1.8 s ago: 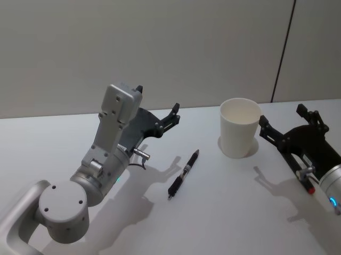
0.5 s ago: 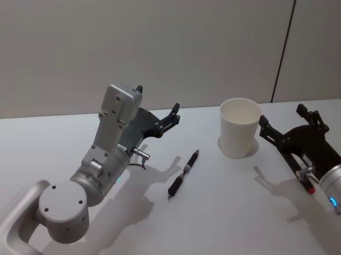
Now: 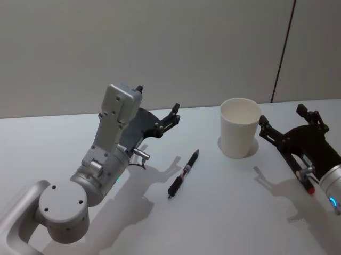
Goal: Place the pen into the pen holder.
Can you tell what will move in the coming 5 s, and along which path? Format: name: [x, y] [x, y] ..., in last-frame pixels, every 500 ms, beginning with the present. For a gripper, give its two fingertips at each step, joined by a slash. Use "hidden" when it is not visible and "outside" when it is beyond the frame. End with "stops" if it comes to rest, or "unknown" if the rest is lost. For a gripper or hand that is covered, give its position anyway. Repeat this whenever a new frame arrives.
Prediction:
robot's right gripper: [262, 118]/[298, 106] [262, 118]/[298, 106] [258, 122]/[292, 108] [258, 123]/[290, 109] [271, 110]/[304, 101] [282, 117]/[316, 109] [278, 132]/[309, 118] [274, 139]/[305, 127] [273, 146]/[303, 136] [268, 152]/[299, 142] [265, 154]/[295, 145]

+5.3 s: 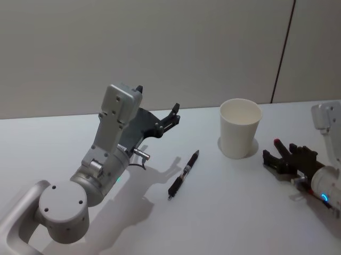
black marker with red ends: [294, 166] [294, 166] [294, 166] [293, 167] [293, 167] [292, 167] [291, 167] [291, 167] [288, 155] [289, 126] [286, 108]
robot's right gripper: [265, 154]/[290, 147] [267, 154]/[288, 148] [268, 154]/[286, 149] [270, 154]/[285, 150] [271, 154]/[284, 150] [273, 153]/[282, 151] [274, 153]/[281, 151] [275, 153]/[281, 152] [271, 141]/[278, 139] [273, 106]/[280, 104] [280, 63]/[288, 61]

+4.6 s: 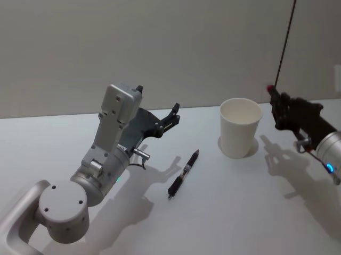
black marker with red ends: [290, 119] [285, 105] [280, 91] [273, 81] [262, 76] [250, 71] [241, 78] [233, 78] [233, 83] [229, 87] [224, 90]
robot's right gripper: [274, 98]/[281, 95] [282, 56]/[290, 53] [275, 59]/[283, 56] [248, 62]/[256, 58] [235, 44]/[243, 39] [233, 52]/[241, 49] [224, 58]/[231, 55] [217, 58]/[224, 55] [217, 64]/[224, 61] [213, 68]/[220, 65] [209, 69]/[217, 65]

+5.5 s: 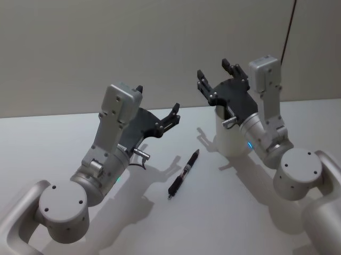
robot's left gripper: [141, 90]/[176, 107] [141, 90]/[176, 107] [141, 90]/[176, 107] [141, 90]/[176, 107] [141, 90]/[175, 108] [145, 112]/[177, 130] [153, 147]/[184, 167] [161, 164]/[192, 183] [158, 171]/[190, 189] [160, 176]/[191, 192] [160, 177]/[192, 193]
robot's right gripper: [201, 71]/[222, 61] [196, 75]/[229, 60] [235, 92]/[270, 76] [306, 118]/outside [336, 128]/outside outside outside stops

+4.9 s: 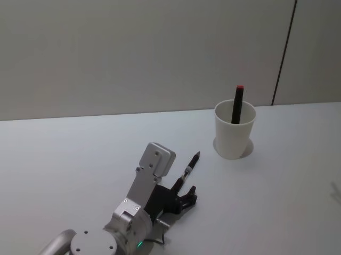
robot's left gripper: [160, 177]/[191, 193] [163, 175]/[194, 190] [166, 170]/[198, 183] [166, 166]/[198, 180] [168, 169]/[200, 183] [167, 172]/[199, 186] [166, 173]/[198, 188] [166, 174]/[198, 190] [172, 177]/[194, 188] [174, 179]/[191, 187] [176, 180]/[189, 186]

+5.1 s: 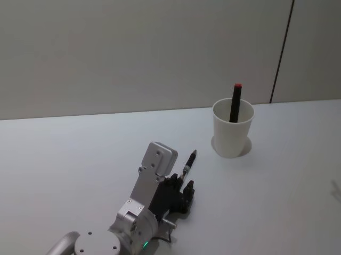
black ballpoint pen: [183, 175] [185, 176] [187, 176] [179, 167] [168, 156] [137, 113] [115, 82] [109, 66] [103, 50] [113, 45] [131, 47]
robot's left gripper: [176, 180]/[189, 186] [177, 181]/[187, 186] [179, 182]/[185, 185] [179, 182]/[185, 185] [161, 161]/[167, 164] [132, 124]/[139, 126] [93, 76]/[101, 77] [64, 45]/[72, 45] [77, 50]/[86, 51] [112, 59]/[120, 62] [123, 57]/[130, 60]
robot's right gripper: outside outside outside outside outside outside outside [318, 102]/outside [285, 70]/[320, 61] [258, 50]/[288, 44] [232, 55]/[259, 54]

